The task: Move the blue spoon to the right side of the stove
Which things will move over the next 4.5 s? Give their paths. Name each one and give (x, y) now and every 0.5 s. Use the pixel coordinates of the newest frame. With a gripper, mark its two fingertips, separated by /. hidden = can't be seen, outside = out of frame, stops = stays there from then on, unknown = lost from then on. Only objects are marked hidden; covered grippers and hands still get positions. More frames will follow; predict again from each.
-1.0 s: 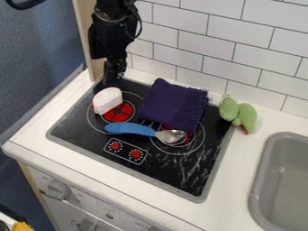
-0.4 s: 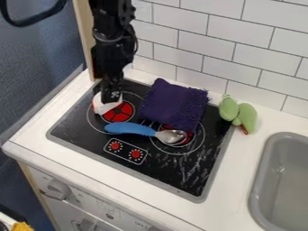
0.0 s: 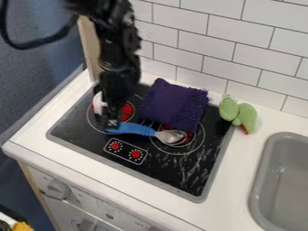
blue-handled spoon: (146, 132) (146, 132) (145, 131) (144, 131) (146, 129) (160, 149) (179, 162) (188, 163) (196, 165) (203, 166)
black robot gripper: (110, 129)/(115, 117) (124, 143)/(128, 126) (127, 144)/(130, 128) (127, 142)/(130, 128) (133, 141)/(135, 129) (152, 167)/(141, 156) (178, 180)/(158, 168) (186, 184)/(164, 170) (194, 187)/(170, 171) (201, 190)/(175, 173)

